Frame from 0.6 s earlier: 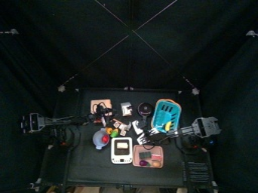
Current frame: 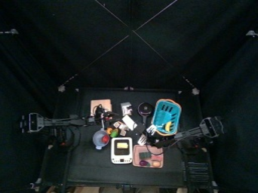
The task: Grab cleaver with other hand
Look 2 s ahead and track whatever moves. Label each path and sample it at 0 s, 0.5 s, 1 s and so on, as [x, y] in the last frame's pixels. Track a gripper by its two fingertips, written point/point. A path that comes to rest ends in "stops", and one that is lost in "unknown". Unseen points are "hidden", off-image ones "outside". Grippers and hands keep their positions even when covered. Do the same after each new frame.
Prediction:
robot's left gripper: [118, 115]/[119, 122] [118, 119]/[117, 126] [117, 117]/[116, 124] [119, 119]/[118, 125] [121, 120]/[119, 125]

